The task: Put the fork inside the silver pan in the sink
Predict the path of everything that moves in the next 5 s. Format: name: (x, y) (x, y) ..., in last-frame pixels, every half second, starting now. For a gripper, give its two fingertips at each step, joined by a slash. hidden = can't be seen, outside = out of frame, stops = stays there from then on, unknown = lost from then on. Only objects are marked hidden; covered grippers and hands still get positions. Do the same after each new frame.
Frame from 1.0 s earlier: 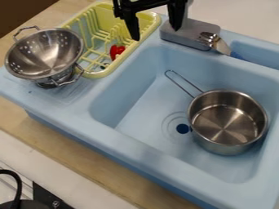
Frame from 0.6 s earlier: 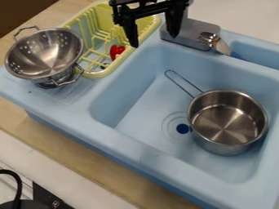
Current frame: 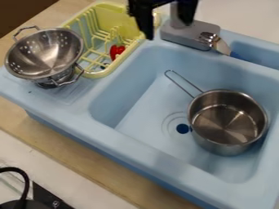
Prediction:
blue-handled fork: (231, 53) (231, 53) (231, 53) (231, 53) (231, 53) (231, 53) (231, 53) (229, 49) (225, 41) (223, 36) (218, 26)
black robot gripper: (150, 39)/(188, 25) (193, 42)/(228, 19) (208, 49)/(239, 25) (212, 56)/(242, 33) (215, 63)/(244, 41) (216, 63)/(237, 45) (217, 62)/(228, 51) (217, 57)/(226, 46) (215, 45)/(224, 36) (215, 38)/(224, 29) (211, 30)/(220, 21)

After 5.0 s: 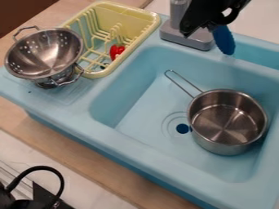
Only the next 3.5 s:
blue-handled fork: (218, 26) (225, 26) (223, 63) (225, 100) (219, 112) (210, 117) stops
silver pan with wire handle: (224, 120) (224, 120) (224, 120) (224, 121) (223, 123) (221, 126) stops
black robot gripper: (211, 30)/(220, 21) (220, 26)/(229, 18) (218, 62)/(227, 52) (220, 101)/(244, 89) (209, 108)/(240, 92) (193, 106)/(229, 86) (190, 97)/(227, 75) (175, 81)/(211, 60)

